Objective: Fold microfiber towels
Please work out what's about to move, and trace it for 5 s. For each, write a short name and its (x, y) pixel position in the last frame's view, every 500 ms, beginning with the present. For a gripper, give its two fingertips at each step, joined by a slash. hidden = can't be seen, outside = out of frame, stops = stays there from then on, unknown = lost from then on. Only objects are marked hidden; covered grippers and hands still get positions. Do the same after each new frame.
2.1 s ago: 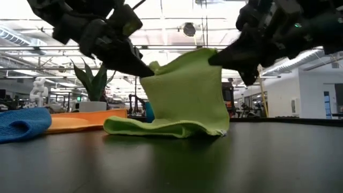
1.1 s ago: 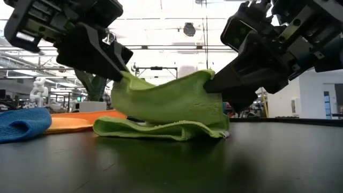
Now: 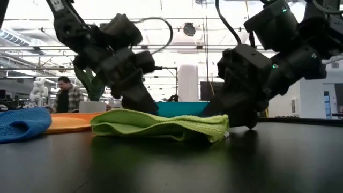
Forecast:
green microfiber towel: (161, 125) (154, 127) (170, 107) (185, 92) (184, 97) (181, 107) hidden hidden hidden hidden hidden
left gripper: (158, 113)/(153, 119) (158, 121)/(150, 123) (166, 82)/(164, 84) (172, 64)/(171, 66) (170, 81)/(168, 83) (169, 102)/(167, 103) (159, 89)/(156, 91) (139, 66)/(137, 69) (92, 95)/(89, 95) (58, 83)/(55, 83) (66, 82)/(63, 83)
right gripper: (199, 116)/(205, 120) (203, 119)/(209, 123) (208, 91)/(210, 94) (204, 68)/(205, 69) (197, 79)/(199, 81) (192, 102)/(194, 103) (189, 78)/(191, 82) (186, 41)/(185, 48) (167, 48)/(167, 55) (129, 88)/(134, 94) (117, 110)/(122, 114)

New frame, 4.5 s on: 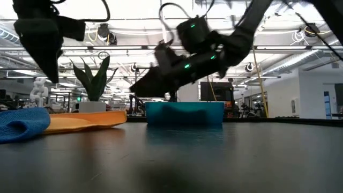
orange microfiber towel: (73, 122) (73, 122) (77, 114) (125, 107) (160, 107) (163, 108) (162, 107) (157, 86) (155, 57) (167, 60) (165, 77)
blue microfiber towel: (20, 125) (20, 125) (24, 124) (52, 126) (72, 128) (74, 128) (74, 128) (99, 116) (139, 104) (142, 117) hidden
left gripper: (58, 83)/(55, 83) (66, 82)/(63, 83) (71, 80)/(68, 81) (77, 79)/(73, 80) (91, 92)/(84, 92) (91, 109)/(85, 108) (86, 112)/(82, 112) (90, 65)/(88, 66) (96, 6)/(93, 8) outside outside
right gripper: (129, 88)/(134, 94) (117, 110)/(122, 114) (125, 98)/(128, 101) (171, 73)/(173, 76) (203, 68)/(204, 72) (206, 71)/(207, 74) (206, 68)/(207, 71) (209, 38)/(211, 40) (215, 0)/(218, 0) outside outside

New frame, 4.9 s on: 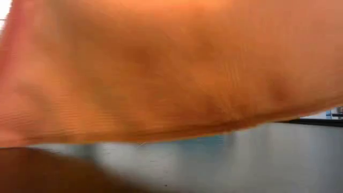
orange microfiber towel: (166, 64) (165, 107) (174, 116) (181, 108) (184, 109) (183, 114) (178, 122) (174, 130) (171, 134) (171, 134) (195, 123)
left gripper: outside (86, 29)/(83, 30) (86, 73)/(83, 74) (58, 71)/(55, 72) (20, 79)/(17, 80) (17, 78)/(15, 80) (45, 71)/(42, 73) (73, 63)/(70, 66) (128, 63)/(127, 70) (207, 68)/(209, 83) (239, 60)/(231, 73)
right gripper: outside (250, 34)/(252, 37) (257, 72)/(260, 74) (279, 39)/(281, 41) (321, 32)/(323, 35) (331, 43)/(334, 47) (313, 71)/(318, 74) (295, 98)/(302, 101) (290, 114)/(298, 117) (297, 122)/(304, 124) (266, 78)/(270, 80)

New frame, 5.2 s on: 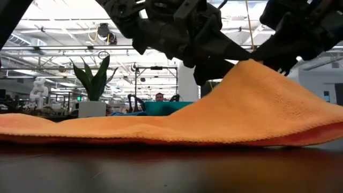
orange microfiber towel: (206, 118) (202, 115) (199, 116) (189, 114) (178, 110) (174, 108) (170, 105) (177, 102) (190, 98) (199, 89) (204, 80)
left gripper: (252, 56)/(239, 68) (247, 46)/(233, 63) (246, 49)/(235, 61) (240, 56)/(234, 61) (233, 55)/(231, 58) (229, 46)/(227, 50) (224, 38)/(222, 41) (226, 35)/(224, 38) (227, 29)/(225, 32) (217, 12)/(215, 14) (206, 0)/(204, 0)
right gripper: (250, 55)/(252, 58) (245, 48)/(248, 51) (242, 50)/(245, 54) (247, 60)/(253, 55) (254, 71)/(262, 60) (256, 78)/(262, 74) (259, 85)/(263, 87) (274, 56)/(276, 59) (279, 36)/(281, 39) (265, 16)/(268, 18) (272, 0)/(275, 0)

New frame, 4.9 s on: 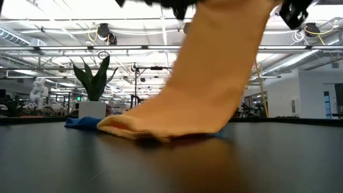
orange microfiber towel: (201, 81) (217, 72) (217, 84) (217, 96) (219, 101) (223, 103) (229, 106) (241, 112) (249, 120) (248, 122) (248, 122)
left gripper: (206, 0)/(204, 0) outside outside (183, 46)/(181, 48) (178, 49)/(176, 52) (180, 58)/(178, 62) (177, 73)/(174, 78) (173, 71)/(169, 75) (184, 46)/(182, 52) (186, 38)/(183, 48) (183, 63)/(178, 71)
right gripper: (272, 0)/(275, 0) outside outside (235, 41)/(237, 44) (241, 52)/(243, 55) (254, 62)/(256, 65) (267, 73)/(270, 76) (287, 87)/(290, 90) (299, 75)/(288, 82) (277, 68)/(255, 72) (231, 90)/(237, 79)

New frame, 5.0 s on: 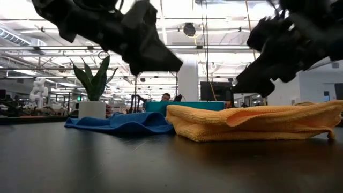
orange microfiber towel: (248, 122) (248, 122) (248, 122) (248, 122) (248, 122) (248, 122) (250, 122) (235, 118) (216, 109) (201, 95) (193, 84)
left gripper: (183, 63)/(178, 71) (184, 66)/(178, 77) (185, 70)/(178, 81) (184, 78)/(177, 88) (180, 91)/(173, 101) (184, 107)/(176, 114) (181, 114)/(177, 116) (186, 92)/(184, 95) (179, 75)/(177, 78) (175, 59)/(173, 62) (172, 50)/(170, 53)
right gripper: (231, 90)/(237, 79) (228, 93)/(232, 81) (225, 95)/(230, 83) (223, 99)/(229, 88) (227, 108)/(231, 97) (231, 111)/(235, 104) (239, 112)/(241, 109) (223, 98)/(226, 100) (225, 78)/(227, 80) (217, 59)/(218, 62) (207, 48)/(208, 50)

